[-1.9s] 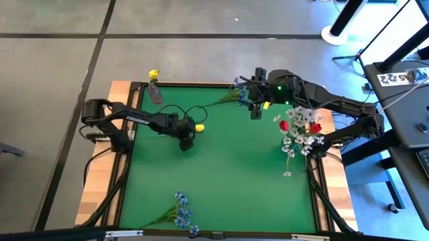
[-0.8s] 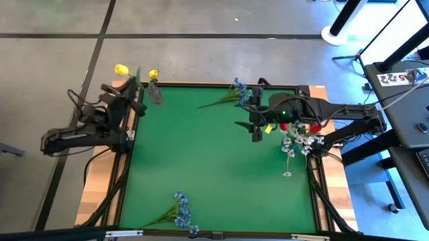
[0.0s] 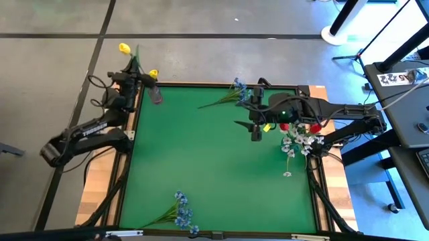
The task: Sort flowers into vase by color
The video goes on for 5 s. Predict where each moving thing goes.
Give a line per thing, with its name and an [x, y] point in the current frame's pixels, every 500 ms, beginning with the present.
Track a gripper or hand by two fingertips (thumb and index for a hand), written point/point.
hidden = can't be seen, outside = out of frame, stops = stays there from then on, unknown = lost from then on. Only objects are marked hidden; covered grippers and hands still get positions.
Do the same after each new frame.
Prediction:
long-stemmed yellow tulip: [136, 64] [140, 67] [138, 63] [139, 61] [143, 68] [147, 71] [150, 71] [151, 69] stops
robot's left gripper: [135, 56]/[135, 56] [140, 59]/[141, 59] [137, 55]/[138, 55] [138, 53]/[138, 53] [141, 60]/[141, 60] [136, 74]/[142, 74] [146, 97]/[149, 100] [140, 96]/[142, 99] [140, 97]/[142, 100] [140, 97]/[142, 101] [151, 101]/[153, 106]
robot's right gripper: [234, 121]/[236, 106] [235, 125]/[235, 109] [235, 123]/[236, 108] [237, 125]/[237, 110] [238, 126]/[238, 111] [236, 128]/[235, 113] [261, 126]/[261, 110] [292, 114]/[291, 98] stops

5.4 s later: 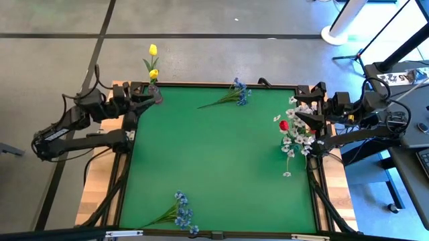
blue flower bunch: [175, 214] [175, 214] [175, 214] [175, 214] [175, 214] [174, 210] [171, 182] [167, 153] [145, 110] [132, 79] [135, 73]
robot's left gripper: [154, 96]/[155, 101] [158, 100]/[159, 105] [170, 142]/[170, 146] [166, 176]/[166, 181] [162, 206]/[162, 213] [167, 211]/[168, 223] [174, 209]/[174, 220] [168, 174]/[168, 175] [140, 84]/[140, 84] [140, 84]/[140, 84] [127, 68]/[127, 68]

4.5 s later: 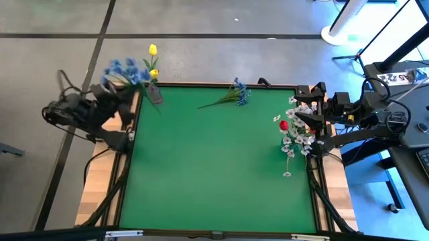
blue flower bunch: [133, 79] [136, 73] [139, 66] [144, 64] [148, 69] [148, 74] [147, 78] stops
robot's left gripper: [138, 81]/[139, 82] [129, 69]/[129, 69] [143, 62]/[143, 62] [144, 59]/[144, 59] [150, 72]/[152, 73] [139, 79]/[146, 83] [133, 107]/[140, 111] [139, 105]/[140, 108] [152, 94]/[149, 99] [181, 93]/[176, 100] [212, 98]/[212, 105]

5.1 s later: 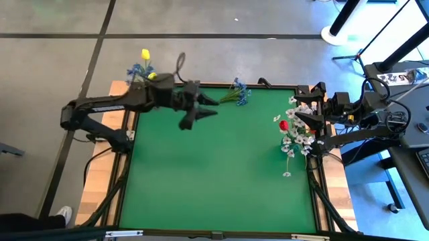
human hand: outside outside [12, 147]/[17, 151] [15, 149]/[20, 153] [18, 152]/[23, 156] [21, 155]/[26, 159] [23, 155]/[28, 160] [24, 154]/[29, 159] [25, 153]/[30, 158] [25, 154]/[30, 159] [23, 150]/[27, 154]
robot's left gripper: [217, 104]/[216, 112] [232, 116]/[233, 124] [222, 115]/[225, 121] [219, 111]/[224, 116] [212, 99]/[217, 102] [213, 105]/[216, 108] [210, 119]/[210, 119] [211, 126]/[212, 127] [211, 108]/[216, 112] [214, 115]/[215, 115] [211, 117]/[211, 117]

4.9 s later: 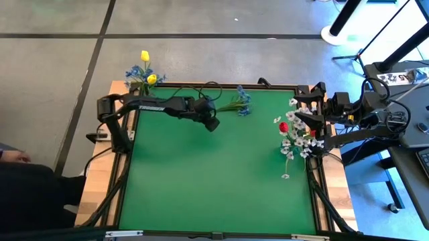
blue flower bunch: [233, 104] [233, 104] [233, 104] [233, 104] [233, 104] [231, 106] [225, 115] [216, 125] [213, 132] [204, 127] [186, 104]
human hand: [25, 155]/[30, 159] [12, 131]/[17, 135] outside outside outside outside outside [82, 123]/[84, 129] [99, 102]/[99, 110] [133, 84]/[131, 92] [191, 70]/[189, 77]
robot's left gripper: [211, 117]/[211, 117] [211, 122]/[213, 124] [225, 111]/[229, 115] [222, 117]/[223, 118] [212, 118]/[213, 119] [219, 110]/[223, 114] [216, 123]/[217, 124] [199, 141]/[200, 141] [204, 144]/[209, 149] [210, 137]/[214, 141] [217, 119]/[217, 119]

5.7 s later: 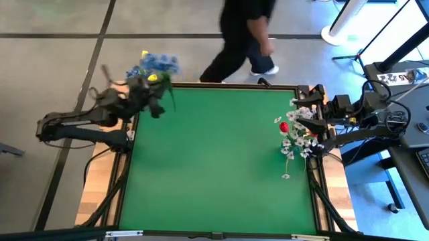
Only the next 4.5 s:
long-stemmed yellow tulip: [146, 74] [147, 74] [147, 74] [147, 74] [147, 74] [150, 76] [153, 78] [156, 79] [157, 79] [161, 78]
blue flower bunch: [146, 80] [147, 80] [147, 80] [147, 80] [148, 80] [149, 80] [151, 81] [152, 82] [155, 82] [158, 82]
blue flower bunch: [161, 72] [129, 75] [130, 78] [132, 77] [134, 76] [134, 76] [134, 76] [134, 76] [139, 77] [147, 80]
human hand: [272, 49]/[269, 56] [311, 56]/[304, 60] [350, 60]/[342, 62] [358, 36]/[351, 38] [383, 37]/[375, 37] outside outside outside outside outside
robot's left gripper: [173, 79]/[173, 80] [129, 74]/[129, 74] [136, 79]/[136, 79] [136, 76]/[137, 76] [139, 71]/[139, 72] [143, 74]/[143, 74] [141, 74]/[141, 74] [138, 76]/[138, 76] [143, 78]/[143, 78] [152, 82]/[155, 84]
robot's right gripper: [296, 119]/[293, 102] [247, 116]/[251, 104] [234, 121]/[238, 108] [234, 119]/[239, 106] [234, 118]/[239, 105] [235, 118]/[239, 105] [235, 121]/[239, 107] [236, 121]/[239, 107] [236, 123]/[238, 109] [236, 125]/[238, 111]

